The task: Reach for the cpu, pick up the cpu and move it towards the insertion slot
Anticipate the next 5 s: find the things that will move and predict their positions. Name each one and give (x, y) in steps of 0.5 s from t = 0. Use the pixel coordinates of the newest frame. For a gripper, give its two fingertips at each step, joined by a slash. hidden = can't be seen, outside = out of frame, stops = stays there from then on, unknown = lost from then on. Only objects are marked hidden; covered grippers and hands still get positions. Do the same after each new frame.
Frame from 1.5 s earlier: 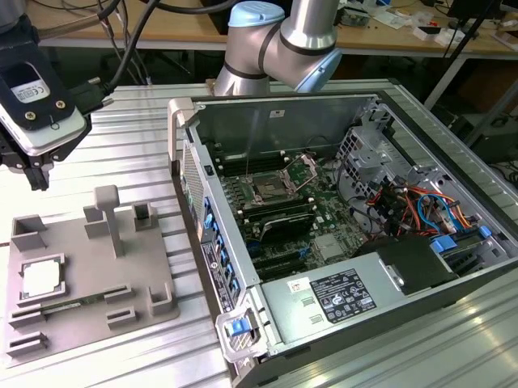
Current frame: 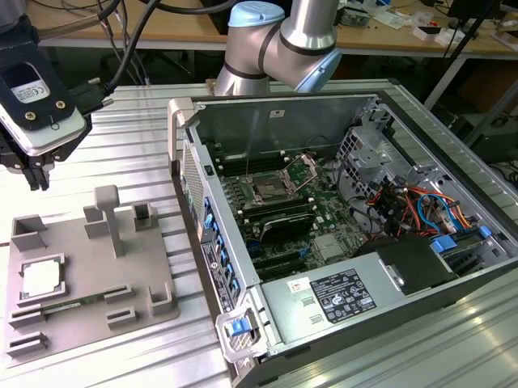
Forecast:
gripper: (48, 195)/(45, 195) (54, 194)/(39, 196) (60, 193)/(32, 197) (64, 192)/(28, 197) (64, 192)/(28, 197) (64, 193)/(28, 198) (65, 195)/(30, 200) (66, 197)/(31, 202) (67, 199)/(32, 204) (68, 201)/(33, 207) (69, 203)/(35, 209)

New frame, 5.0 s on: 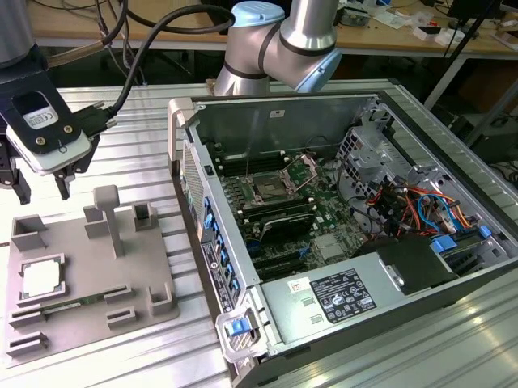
gripper: (69, 203)/(35, 209) (70, 205)/(36, 211) (71, 208)/(37, 213) (71, 210)/(38, 215) (72, 212)/(39, 218) (68, 214)/(35, 220) (58, 216)/(25, 223) (53, 217)/(19, 224) stops

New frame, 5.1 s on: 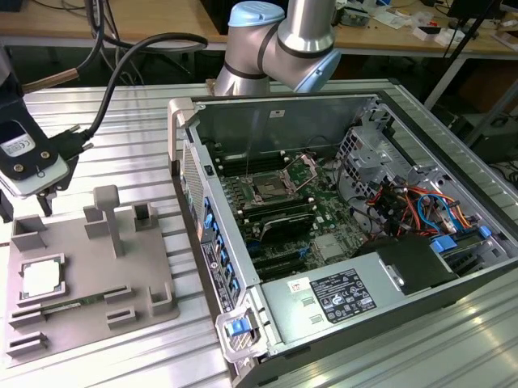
gripper: (52, 219)/(19, 226) (52, 224)/(19, 232) (48, 229)/(15, 237) (46, 231)/(7, 241) (56, 228)/outside (57, 234)/outside (60, 242)/outside (61, 247)/outside stops

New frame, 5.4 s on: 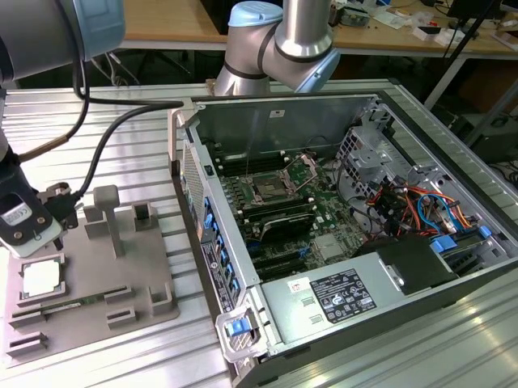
gripper: (62, 251)/outside (63, 253)/(1, 269) (64, 255)/(2, 270) (64, 255)/(2, 270) (65, 257)/(3, 272) (65, 259)/(4, 274) (71, 271)/(14, 284) (73, 273)/(17, 286) (70, 278)/(25, 289) stops

